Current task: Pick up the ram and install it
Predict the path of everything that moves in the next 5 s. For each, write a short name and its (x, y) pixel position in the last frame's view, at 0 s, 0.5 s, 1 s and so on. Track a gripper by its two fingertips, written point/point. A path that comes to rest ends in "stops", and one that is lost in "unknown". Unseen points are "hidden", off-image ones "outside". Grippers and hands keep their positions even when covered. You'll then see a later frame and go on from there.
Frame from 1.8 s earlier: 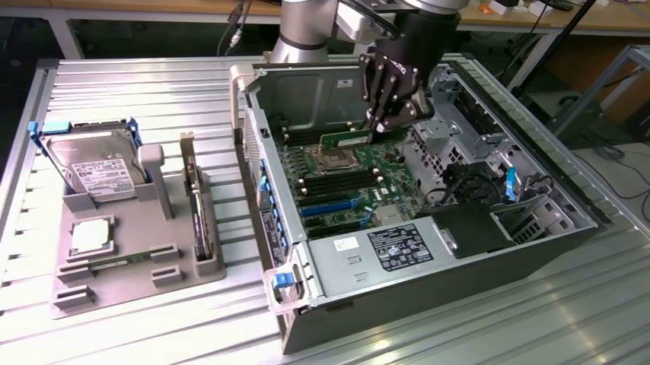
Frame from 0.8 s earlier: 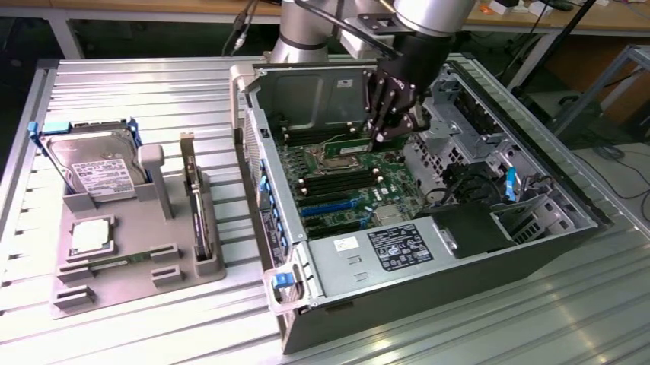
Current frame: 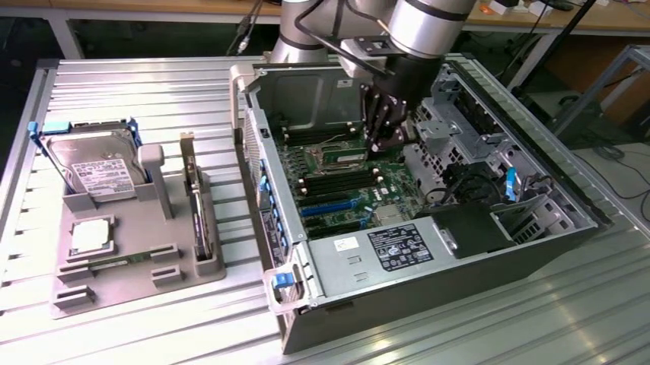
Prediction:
green RAM stick: (362, 155) (358, 157) (354, 159) (351, 160) (348, 163) (346, 168) (344, 173) (343, 176) stops
gripper: (367, 154)/(368, 156) (363, 155)/(364, 157) (356, 155)/(357, 156) (358, 157)/(359, 159) (351, 163)/(352, 164) (349, 168)/(350, 169) (347, 173)/(348, 174) (349, 173)/(350, 175) stops

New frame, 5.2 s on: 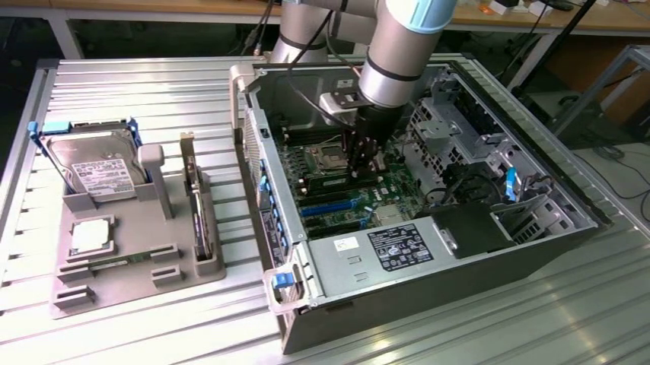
gripper: (349, 179)/(350, 180) (350, 179)/(350, 180) (349, 179)/(350, 181) (349, 181)/(350, 183) (347, 178)/(352, 186) (350, 167)/(356, 177) (357, 161)/(357, 162) stops

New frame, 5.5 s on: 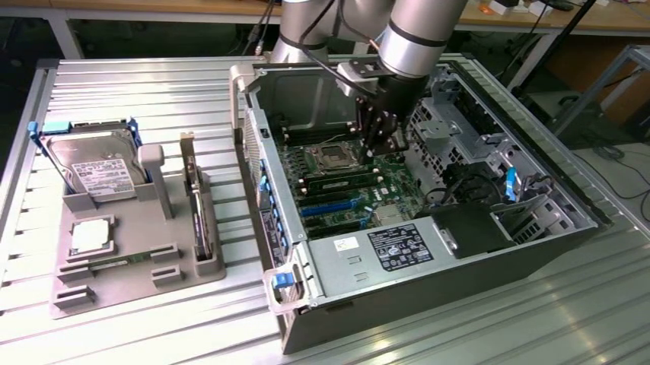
gripper: (364, 161)/(364, 161) (371, 166)/(371, 166) (374, 168)/(375, 169) (372, 175)/(372, 175) (364, 174)/(364, 175) (351, 175)/(351, 175) (337, 177)/(337, 177) (317, 179)/(317, 180) (316, 182)/(316, 182) (316, 182)/(316, 183) (330, 174)/(330, 174)

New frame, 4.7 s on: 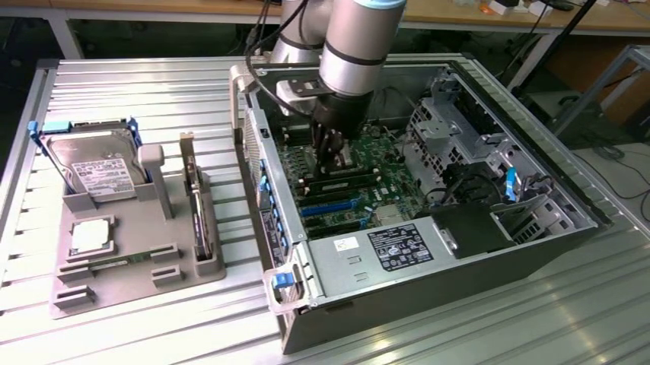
gripper: (319, 177)/(320, 178) (338, 173)/(338, 173) (359, 170)/(360, 170) (377, 161)/(377, 161) (386, 144)/(386, 144) (390, 135)/(390, 135) stops

